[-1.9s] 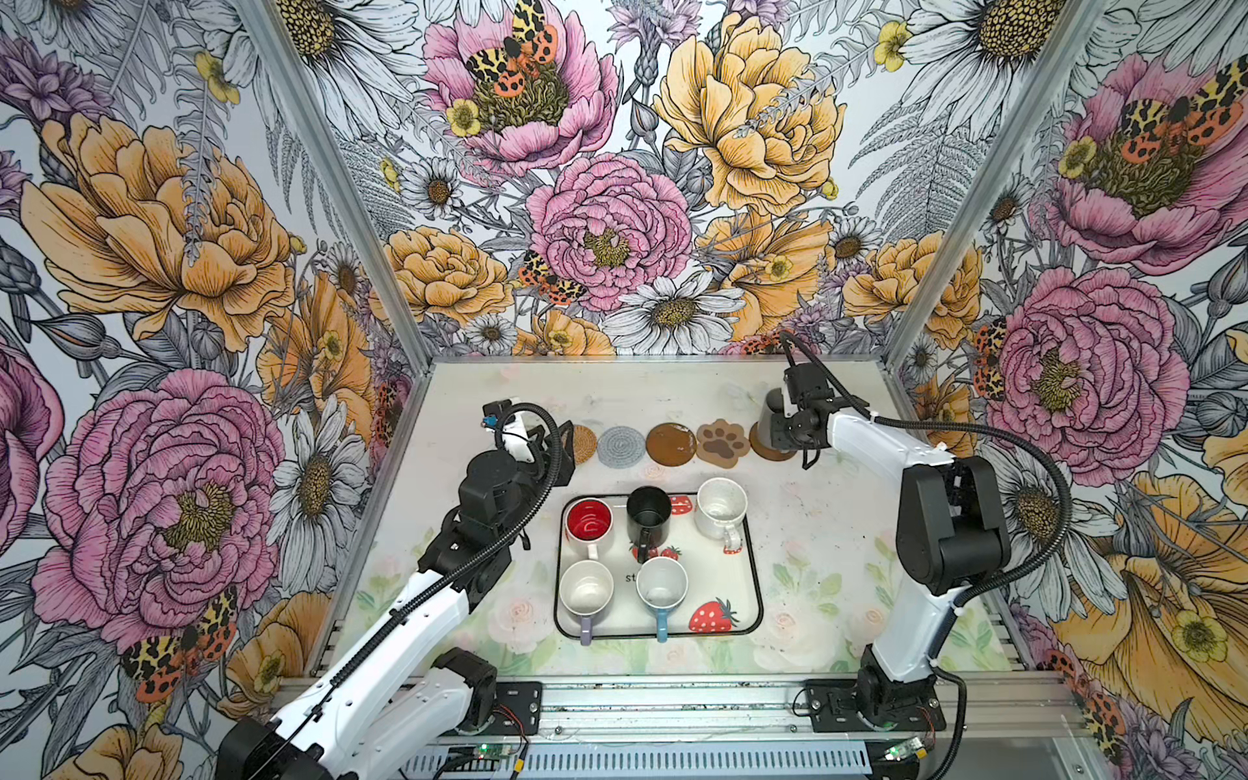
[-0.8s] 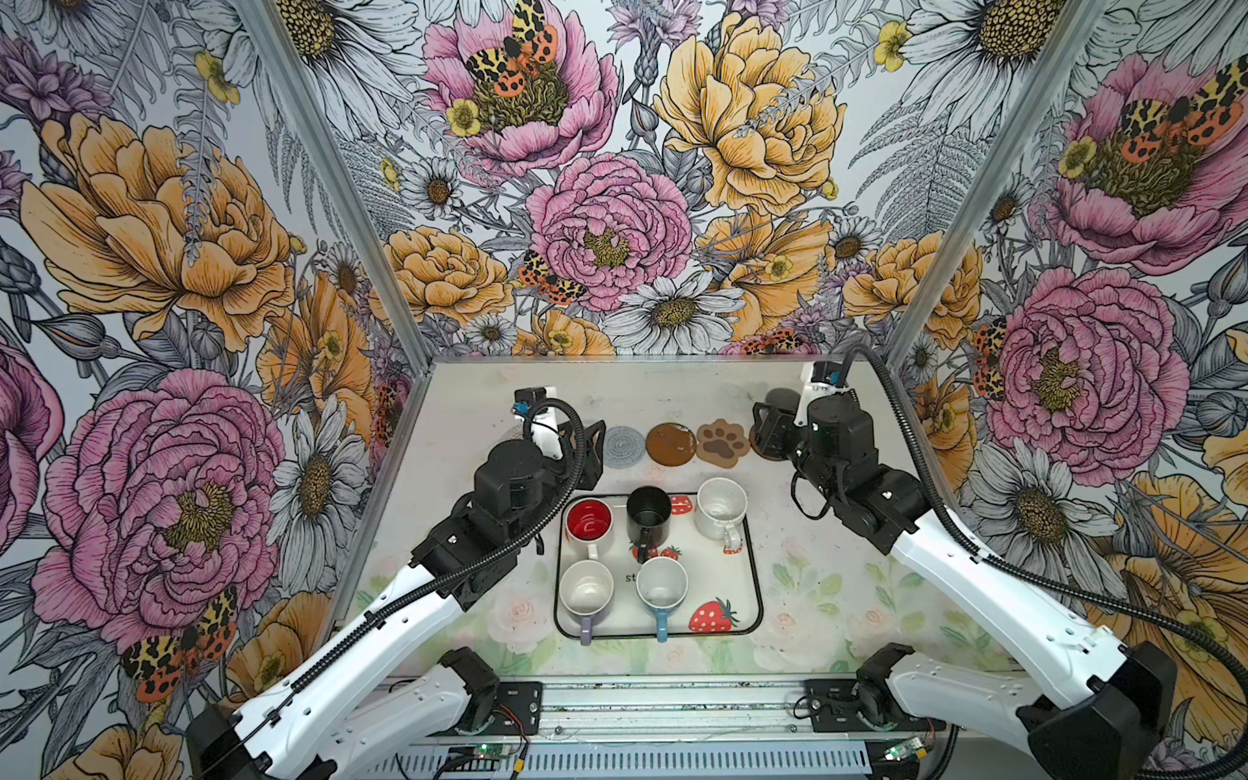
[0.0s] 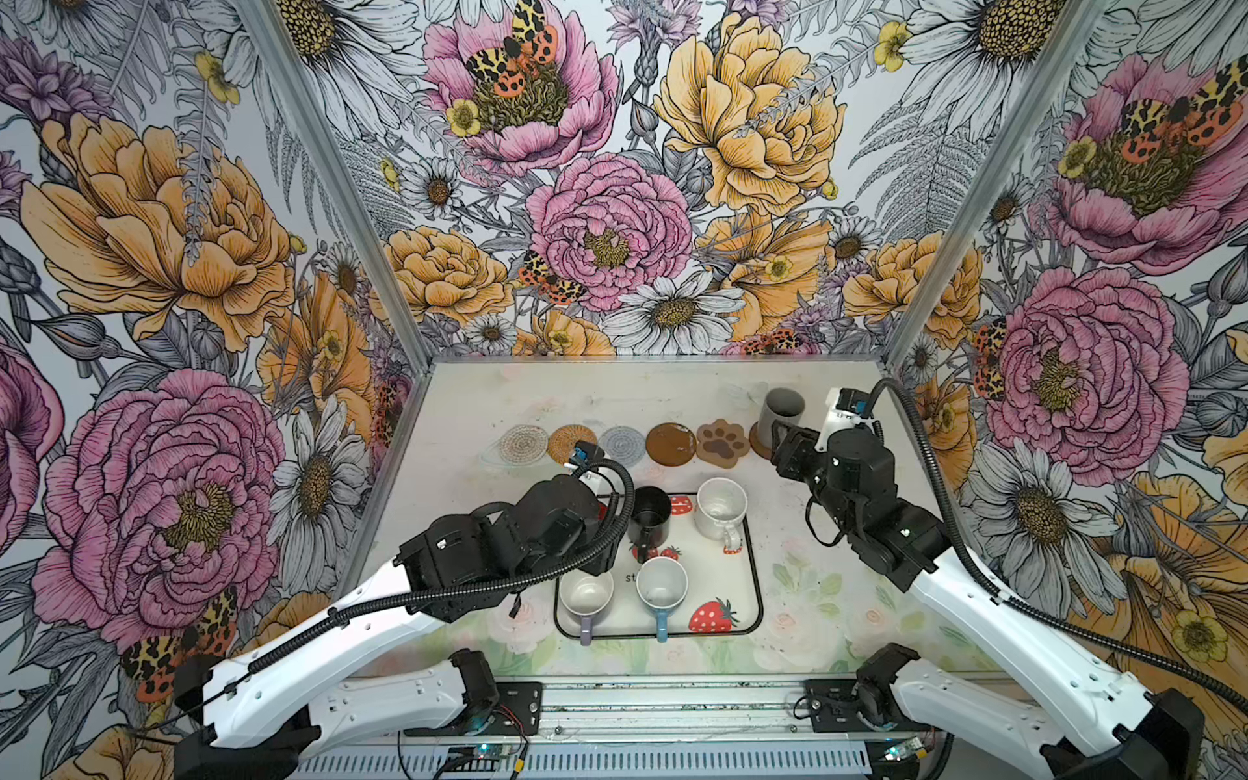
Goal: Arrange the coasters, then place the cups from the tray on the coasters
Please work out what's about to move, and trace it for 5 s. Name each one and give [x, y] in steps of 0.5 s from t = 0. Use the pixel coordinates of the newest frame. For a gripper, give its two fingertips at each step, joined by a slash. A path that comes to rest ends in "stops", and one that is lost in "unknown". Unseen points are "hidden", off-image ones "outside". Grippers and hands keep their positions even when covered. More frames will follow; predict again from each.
lavender mug with white interior: [587, 591] hidden [587, 591] [587, 591] [587, 591] [587, 591] [587, 591] [587, 591] [592, 588] [585, 565] [564, 525]
robot's left gripper: [591, 512]/[626, 526] [572, 586]/[608, 603] [558, 622]/[597, 639] [553, 628]/[589, 639] [565, 625]/[594, 631] [573, 624]/[596, 627] [582, 626]/[591, 628] [582, 627]/[589, 628] [588, 627]/[595, 629] [587, 605]/[595, 607] [556, 548]/[564, 549]
robot's right gripper: [775, 423]/[802, 431] [761, 429]/[789, 436] [756, 428]/[783, 435] [749, 429]/[776, 436] stops

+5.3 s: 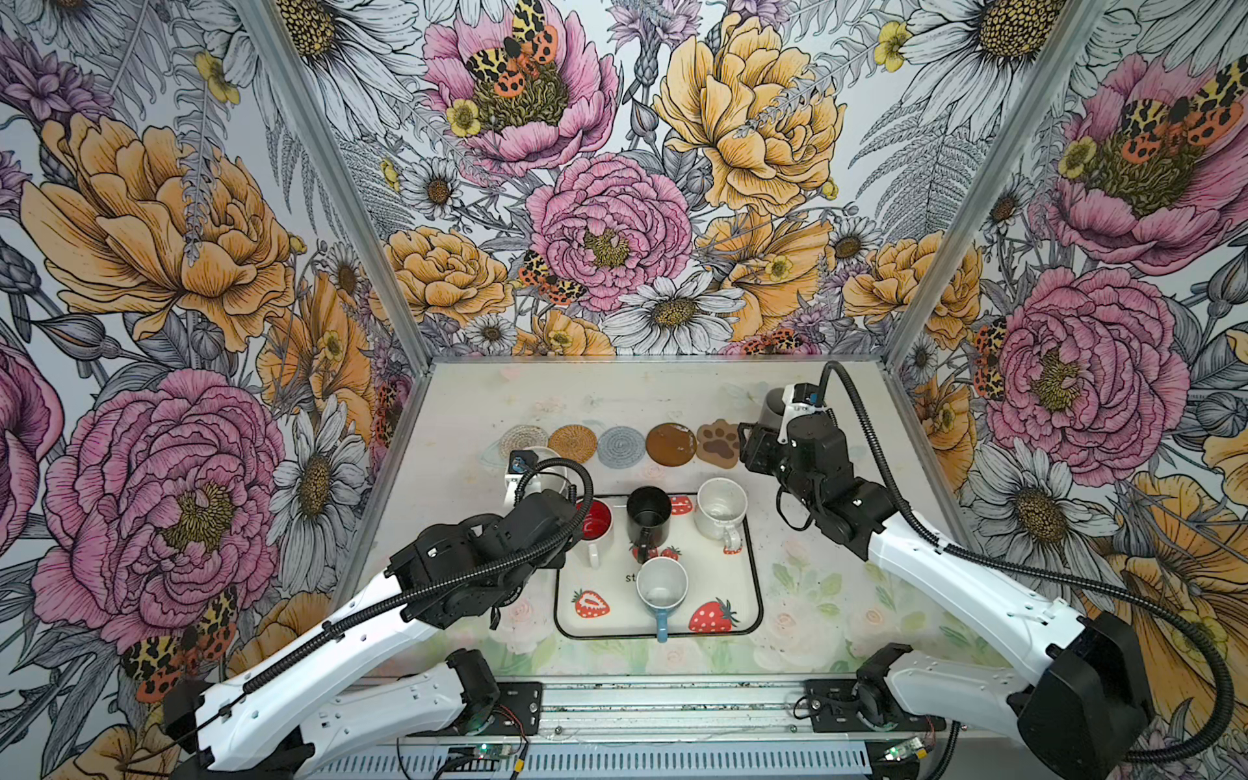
robot's left gripper: [537, 518]/[545, 518] [517, 476]/[525, 475] [513, 452]/[520, 451] [519, 448]/[526, 447] stops
robot's right gripper: [740, 426]/[765, 432] [733, 429]/[758, 434] [731, 427]/[755, 433] [724, 426]/[746, 430] [721, 424]/[743, 429] stops

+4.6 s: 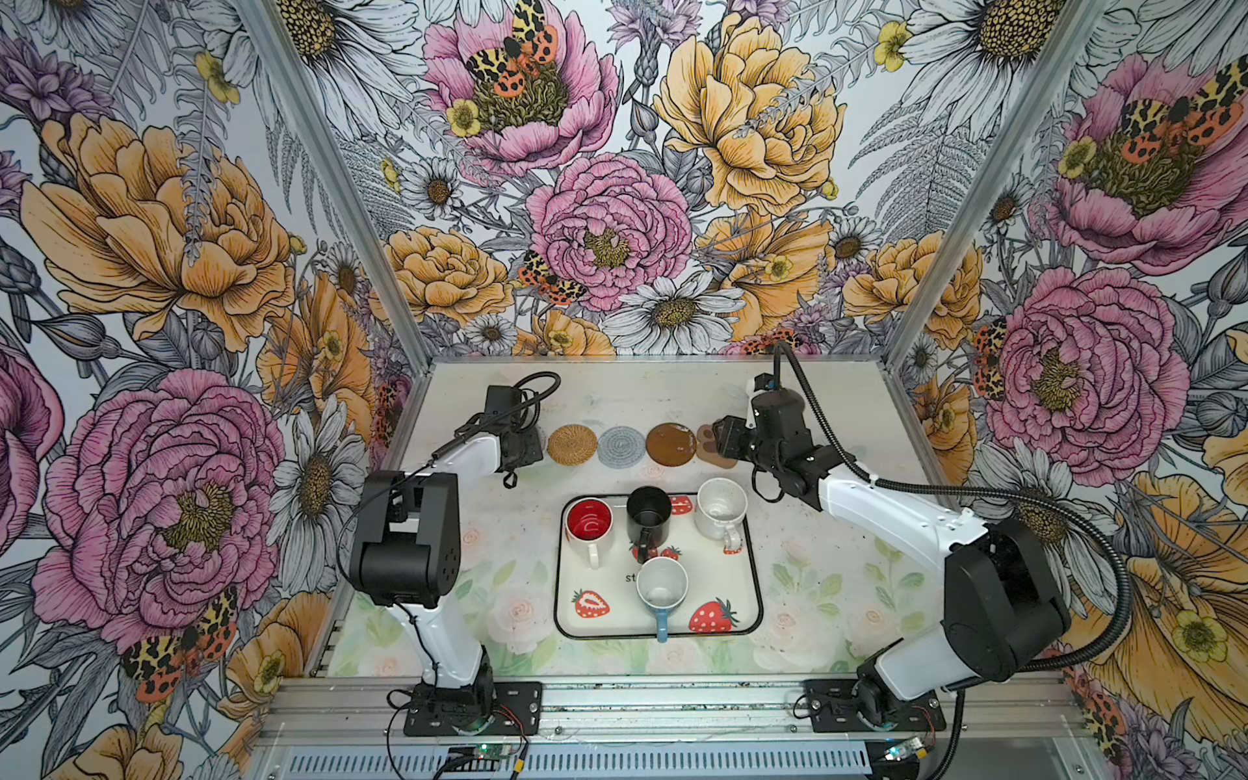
robot's left gripper: [522, 453]/[527, 452] [516, 450]/[531, 447] [513, 443]/[538, 438] [518, 416]/[548, 412] [561, 426]/[594, 423] [574, 432]/[610, 431] [561, 441]/[600, 441] [555, 444]/[598, 447] [550, 448]/[597, 452] stops
robot's right gripper: [714, 426]/[735, 431] [714, 426]/[734, 431] [714, 426]/[734, 431] [715, 423]/[735, 427] [708, 421]/[729, 425] [708, 420]/[728, 423] [695, 430]/[716, 432] [689, 418]/[712, 417] [720, 468]/[747, 463] [734, 537]/[761, 529] [732, 551]/[766, 543]

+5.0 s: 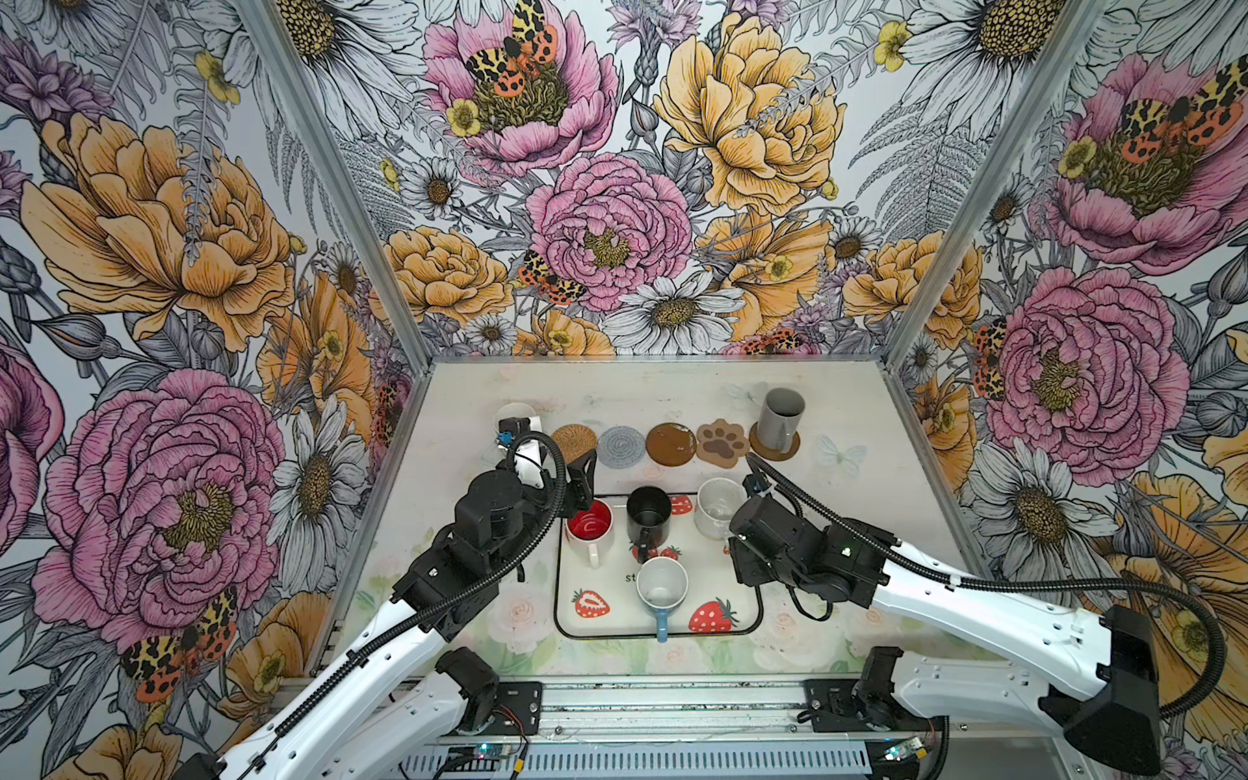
white mug: [721, 509] [721, 509] [721, 509] [721, 509] [721, 509] [721, 509] [721, 509] [725, 509] [729, 504] [732, 498] [729, 476]
robot's right gripper: [732, 551]/[766, 543] [717, 551]/[754, 540] [716, 549]/[745, 541] [718, 547]/[740, 541] [723, 544]/[739, 540] [724, 542]/[732, 540] [726, 543]/[734, 540] [733, 541]/[741, 539] [735, 535]/[743, 533] [740, 527]/[748, 524] [735, 503]/[743, 501]

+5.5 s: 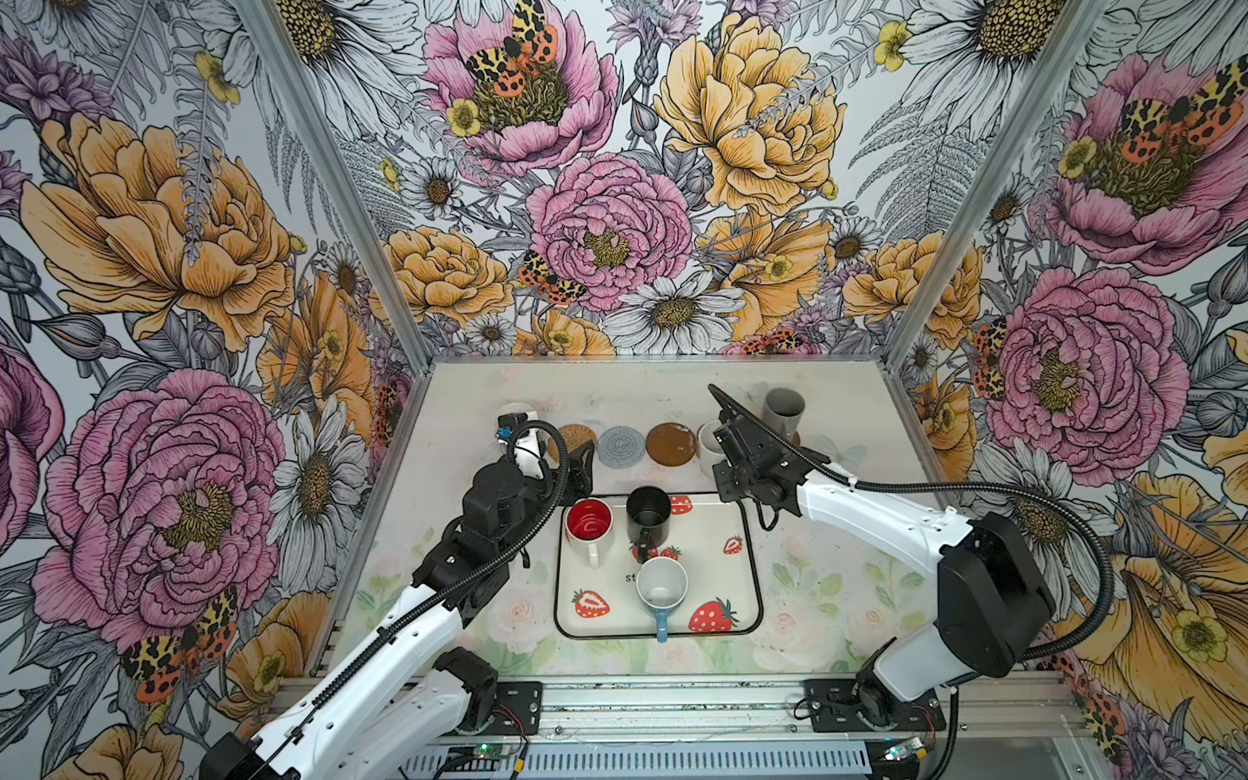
robot's right gripper: [729, 473]/[737, 471] [729, 454]/[737, 453] [728, 449]/[735, 448] [728, 445]/[736, 444] [728, 444]/[735, 443] [726, 446]/[734, 445] [727, 447]/[734, 446] [728, 449]/[735, 449] [726, 450]/[738, 449] [724, 445]/[746, 444] [728, 385]/[752, 386]

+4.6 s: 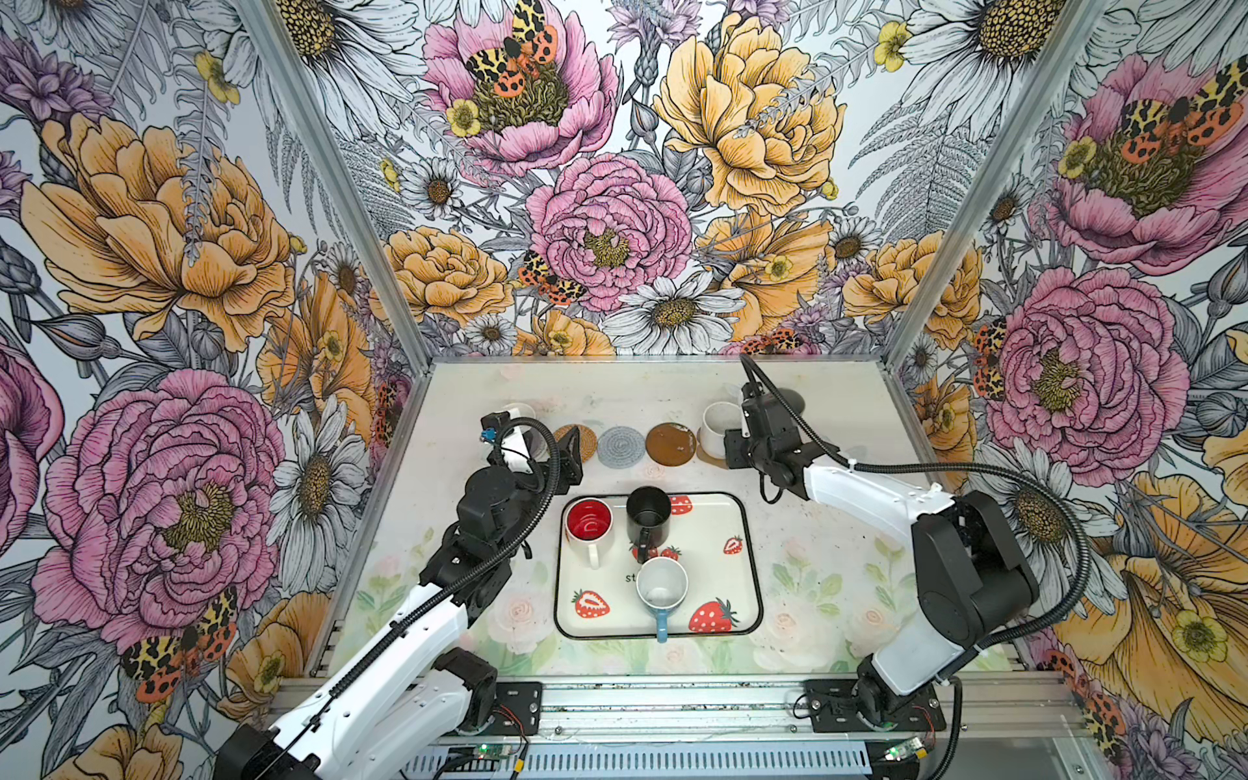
robot's left gripper: [533, 433]/[576, 430] [533, 434]/[576, 430] [531, 435]/[575, 430] [526, 446]/[572, 442] [547, 501]/[591, 505] [552, 560]/[595, 563] [555, 564]/[597, 563] [568, 564]/[606, 563] [574, 557]/[603, 555] stops
robot's right gripper: [726, 440]/[748, 439] [726, 376]/[749, 378] [716, 403]/[736, 408] [708, 411]/[729, 416] [713, 409]/[734, 414] [712, 410]/[734, 415] [711, 413]/[733, 418] [709, 415]/[732, 420] stops

